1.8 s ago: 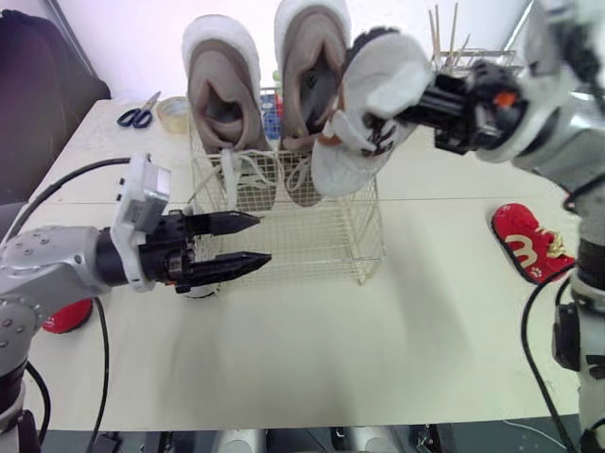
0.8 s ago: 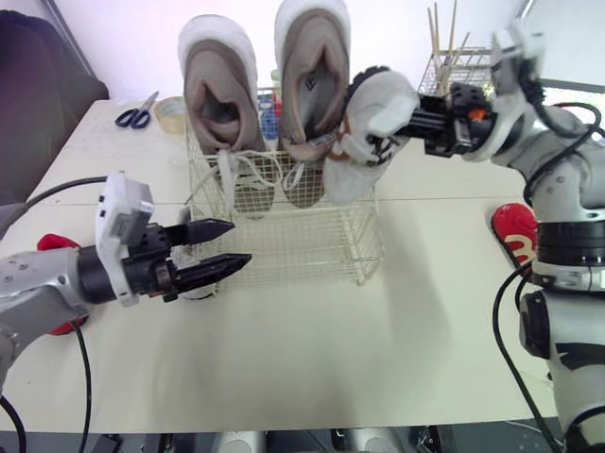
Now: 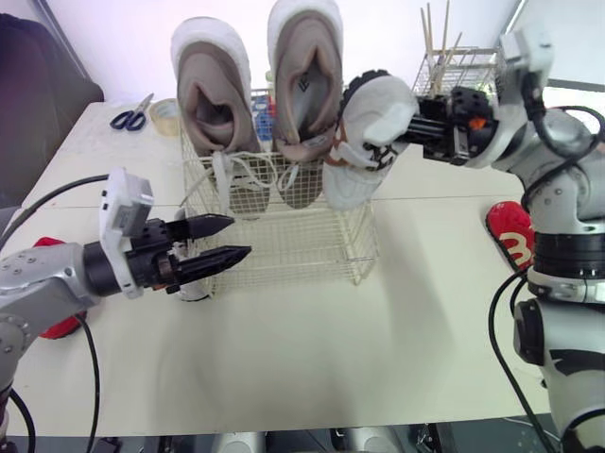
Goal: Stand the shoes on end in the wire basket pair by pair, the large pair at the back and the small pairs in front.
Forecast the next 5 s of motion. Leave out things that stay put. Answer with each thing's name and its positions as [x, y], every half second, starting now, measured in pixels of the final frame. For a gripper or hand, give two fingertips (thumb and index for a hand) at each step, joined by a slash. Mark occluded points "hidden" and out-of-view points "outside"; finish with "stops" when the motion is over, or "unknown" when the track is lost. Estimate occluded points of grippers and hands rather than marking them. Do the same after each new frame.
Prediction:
small white sneaker: [368, 139] [357, 141] [347, 158] [337, 174] [333, 181] [333, 180] [334, 180] [335, 179] [336, 179] [336, 178] [342, 178]
small white sneaker: [191, 256] [192, 255] [192, 255] [193, 255] [192, 255] [191, 255] [192, 254] [192, 253] [193, 252] [190, 248] [136, 175]
small red shoe: [58, 288] [59, 287] [60, 286] [61, 286] [61, 286] [61, 286] [62, 285] [63, 282] [65, 280] [65, 279] [68, 276]
left gripper: [234, 220]/[251, 248] [234, 218]/[252, 245] [236, 217]/[254, 244] [238, 216]/[256, 243] [234, 212]/[252, 238] [227, 205]/[245, 231] [218, 209]/[232, 231] [207, 220]/[216, 235] [197, 231]/[200, 240] [188, 238]/[189, 244] [125, 170]/[129, 176]
right gripper: [397, 108]/[390, 130] [383, 109]/[377, 131] [367, 122]/[362, 156] [351, 136]/[346, 180] [357, 130]/[352, 181] [388, 104]/[380, 160] [387, 116]/[383, 177] [364, 154]/[369, 218] [340, 192]/[355, 260] [334, 198]/[349, 265] [358, 164]/[361, 224]

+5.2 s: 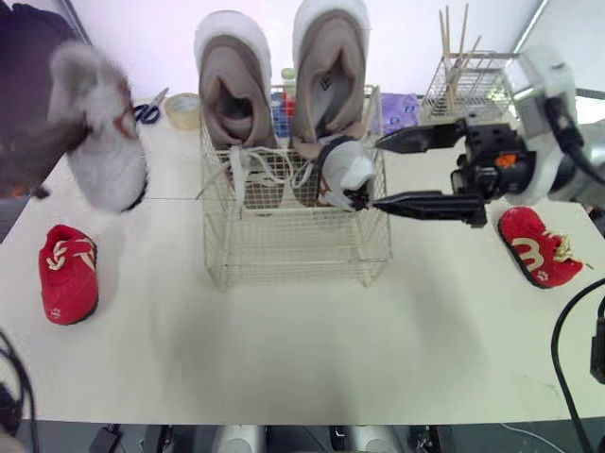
small white sneaker: [101, 127] [248, 90] [251, 134] [259, 123] [261, 167] [251, 172] [254, 176] [256, 186] stops
left gripper: [85, 123]/[91, 129] [216, 66]/[233, 84] [219, 123]/[233, 141] [225, 117]/[241, 133] [233, 163]/[243, 180] [224, 165]/[234, 180] [203, 155]/[242, 193] [189, 181]/[229, 206] [145, 177]/[181, 196] [158, 216]/[187, 244] [236, 242]/[263, 284]
right gripper: [373, 144]/[371, 203] [414, 96]/[406, 146] [406, 134]/[402, 178] [398, 185]/[395, 228] [397, 177]/[390, 221] [392, 174]/[387, 216] [386, 175]/[382, 216] [382, 178]/[377, 219] [385, 174]/[381, 213] [485, 143]/[460, 168] [515, 191]/[483, 210]

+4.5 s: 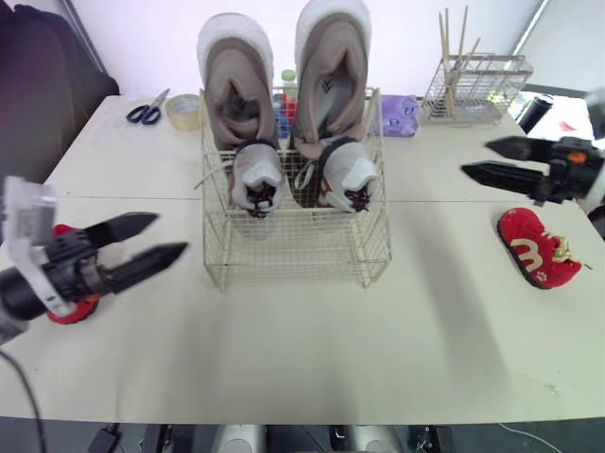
small white sneaker: [348, 178] [343, 180] [338, 182] [335, 182] [332, 182] [331, 182] [335, 181] [338, 180] stops
small white sneaker: [257, 187] [254, 189] [251, 190] [248, 191] [245, 192] [242, 192] [245, 191] [247, 189] stops
small red shoe: [537, 247] [532, 246] [527, 246] [526, 208] [525, 162] [501, 139] [417, 219] [367, 268] [357, 270] [356, 265] [361, 241]
small red shoe: [70, 274] [70, 278] [70, 281] [68, 285] [66, 288] [63, 290] [62, 288] [63, 286] [64, 283] stops
left gripper: [158, 216]/[187, 244] [236, 242]/[263, 284] [313, 268]/[339, 324] [309, 260]/[330, 314] [284, 245]/[299, 292] [255, 229]/[263, 272] [263, 239]/[265, 289] [291, 259]/[291, 312] [314, 281]/[316, 319] [317, 286]/[324, 303] [326, 269]/[335, 285]
right gripper: [485, 143]/[460, 168] [515, 191]/[483, 210] [544, 238]/[506, 253] outside outside [525, 85]/[539, 175] [434, 156]/[480, 216] [358, 210]/[428, 247] [344, 209]/[415, 251] [388, 173]/[427, 219] [441, 146]/[435, 176]

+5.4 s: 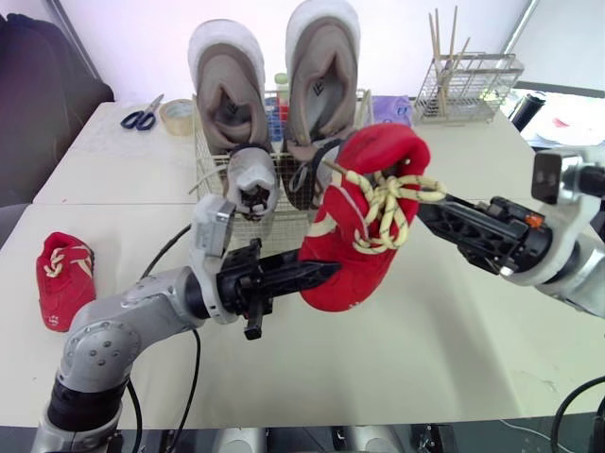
small red shoe: [362, 216] [352, 215] [342, 214] [332, 213] [339, 219] [345, 225] [354, 222] [372, 183] [368, 184] [353, 209] [349, 225]
left gripper: [331, 251]/[341, 266] [324, 250]/[334, 264] [318, 249]/[327, 262] [311, 248]/[320, 260] [316, 252]/[325, 265] [321, 256]/[330, 270] [318, 256]/[329, 273] [284, 238]/[303, 270] [250, 229]/[280, 263] [224, 227]/[264, 255] [227, 232]/[263, 260]
right gripper: [413, 187]/[409, 204] [406, 185]/[400, 200] [399, 182]/[390, 196] [391, 180]/[380, 193] [386, 191]/[376, 203] [381, 201]/[371, 213] [381, 202]/[373, 215] [405, 167]/[397, 183] [401, 167]/[393, 184] [382, 191]/[375, 206] [376, 208]/[369, 227]

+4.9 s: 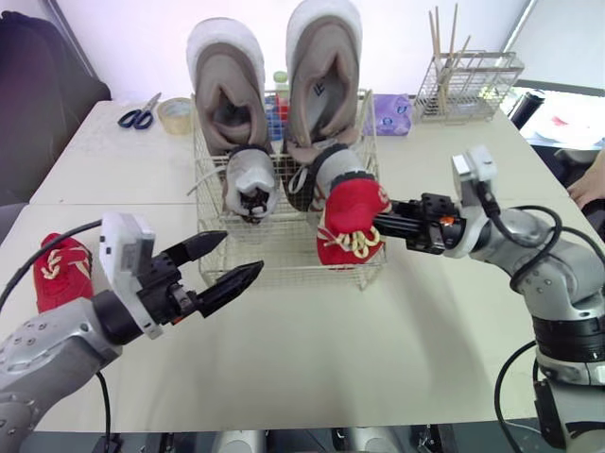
small white sneaker: [340, 184] [343, 182] [337, 182] [335, 185] [332, 182] [346, 180] [346, 180] [349, 180] stops
small white sneaker: [251, 189] [253, 189] [243, 192] [238, 193] [235, 193] [251, 189] stops
small red shoe: [351, 222] [340, 237] [344, 242] [344, 243] [342, 243] [354, 240] [354, 239] [357, 239] stops
small red shoe: [63, 283] [65, 282] [59, 290] [48, 293] [42, 299] [62, 289] [74, 277] [152, 160] [208, 150] [246, 201] [260, 210]
left gripper: [228, 232]/[264, 261] [224, 230]/[258, 257] [145, 209]/[179, 225] outside [23, 315]/[31, 308] [59, 296]/[64, 290] [66, 282]/[73, 277] [131, 162]/[148, 174] [179, 148]/[201, 164] [215, 198]/[234, 218] [229, 208]/[246, 232]
right gripper: [379, 208]/[372, 222] [363, 209]/[358, 249] [499, 45]/[502, 90] [315, 139]/[346, 207] [342, 185]/[394, 254] [359, 167]/[396, 231] [366, 202]/[393, 267] [370, 151]/[384, 205] [378, 130]/[384, 174] [385, 127]/[390, 166] [395, 184]/[411, 230]
human hand: [578, 206]/[568, 192] [579, 207]/[569, 193] [570, 201]/[561, 187] outside [570, 195]/[561, 187] [578, 200]/[570, 191] outside outside outside [577, 201]/[566, 188] outside

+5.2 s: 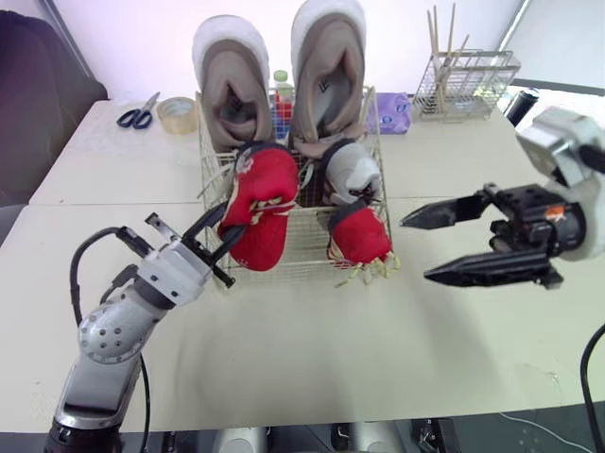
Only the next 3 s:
small white sneaker: [252, 189] [254, 189] [256, 189] [258, 188] [259, 188] [262, 188] [266, 187]
small red shoe: [260, 205] [261, 205] [259, 213] [257, 226] [262, 236] [268, 241] [271, 241]
left gripper: [230, 202]/[246, 226] [232, 206]/[246, 230] [230, 210]/[247, 239] [225, 214]/[248, 253] [201, 223]/[231, 258] [156, 240]/[194, 262] [88, 267]/[137, 268]
right gripper: [400, 223]/[423, 275] [397, 221]/[413, 270] [394, 218]/[406, 264] [389, 213]/[400, 257] [383, 212]/[393, 254] [392, 217]/[398, 255] [425, 231]/[423, 262]

